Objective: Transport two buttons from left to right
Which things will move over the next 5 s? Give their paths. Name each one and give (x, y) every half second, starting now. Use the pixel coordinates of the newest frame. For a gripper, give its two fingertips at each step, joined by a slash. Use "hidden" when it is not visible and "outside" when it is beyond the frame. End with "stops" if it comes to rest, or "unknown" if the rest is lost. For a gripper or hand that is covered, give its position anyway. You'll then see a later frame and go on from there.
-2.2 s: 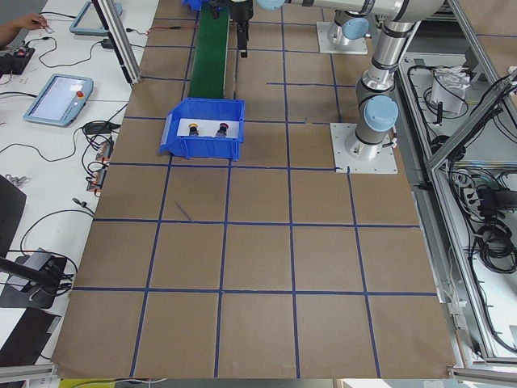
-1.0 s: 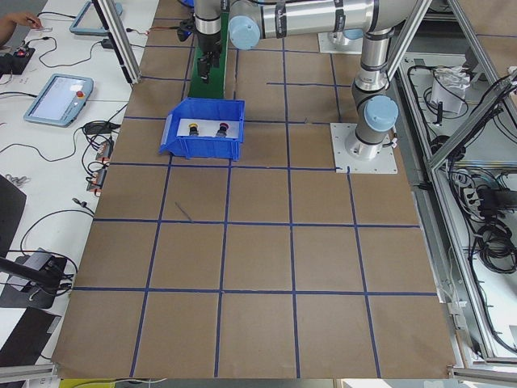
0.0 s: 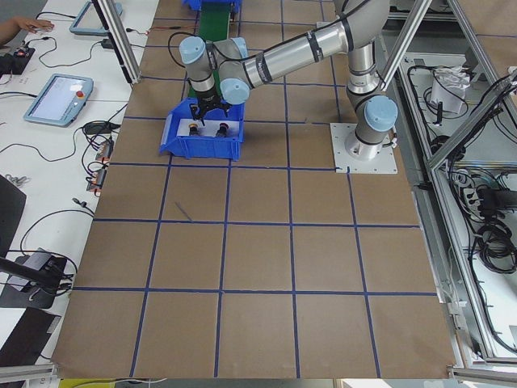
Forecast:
red push button: (222, 130) (222, 130) (222, 130) (221, 129) (217, 119) (207, 97) (197, 74) (203, 77) (207, 78) (207, 76) hidden
robot's left gripper: (205, 124)/(226, 116) (208, 134)/(228, 127) (211, 138)/(230, 132) (215, 138)/(226, 134) (195, 119)/(205, 114) (184, 92)/(191, 84) (196, 81)/(197, 72) (207, 82)/(207, 74) (208, 85)/(207, 72) (192, 85)/(193, 69) (175, 100)/(187, 85)

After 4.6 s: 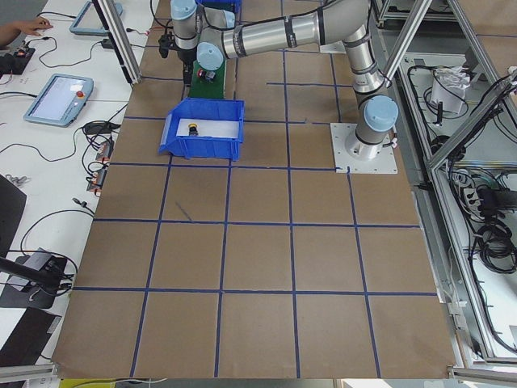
red push button: (207, 75) hidden hidden hidden hidden hidden hidden hidden hidden hidden (209, 57)
yellow push button: (193, 130) (193, 130) (193, 130) (192, 130) (191, 130) (192, 121) (195, 95) (199, 72) (200, 76) (202, 80) (203, 83)
robot's left gripper: (189, 86)/(191, 69) (174, 102)/(187, 88) (179, 124)/(198, 115) (186, 135)/(205, 127) (187, 138)/(202, 132) (183, 124)/(190, 117) (186, 91)/(190, 82) (200, 79)/(201, 71) (204, 92)/(203, 85) (203, 87)/(202, 72) (216, 69)/(214, 54)

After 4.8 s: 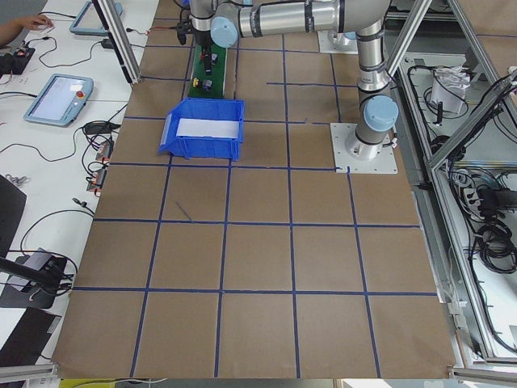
red push button: (209, 57) (209, 55) (209, 53) (209, 51) (210, 50) (210, 48) (210, 46) (210, 44) (210, 43) stops
yellow push button: (203, 83) (203, 81) (203, 79) (204, 77) (204, 75) (204, 74) (204, 72) (204, 70) (204, 68) stops
robot's left gripper: (209, 75)/(207, 59) (231, 63)/(229, 47) (248, 69)/(247, 53) (247, 73)/(246, 58) stops
robot's right gripper: outside outside outside outside outside (228, 6)/outside (224, 10)/outside (219, 24)/(221, 13) (217, 34)/(220, 23) (216, 40)/(220, 30) (215, 42)/(221, 32)

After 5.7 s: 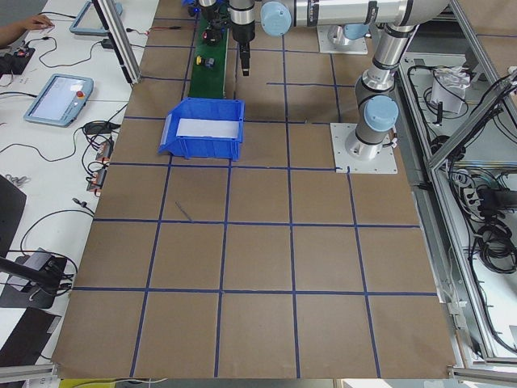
yellow push button: (205, 61) (206, 59) (206, 58) (206, 55) (206, 53) (206, 52) (207, 50) (207, 48) (207, 46) stops
robot's right gripper: (214, 45)/(219, 36) (214, 39)/(216, 34) (212, 9)/(213, 5) outside outside outside outside outside outside outside (211, 16)/(210, 7)

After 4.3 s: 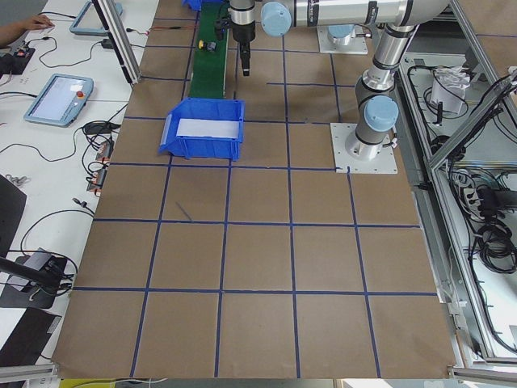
yellow push button: (208, 45) (208, 44) (208, 42) (208, 40) (208, 37) (208, 29) (208, 22) hidden hidden hidden hidden
robot's right gripper: outside (211, 6)/outside (213, 27)/(211, 17) (211, 40)/(212, 30) (211, 44)/(212, 33) (211, 38)/(212, 33) (209, 11)/(210, 6) outside outside outside outside

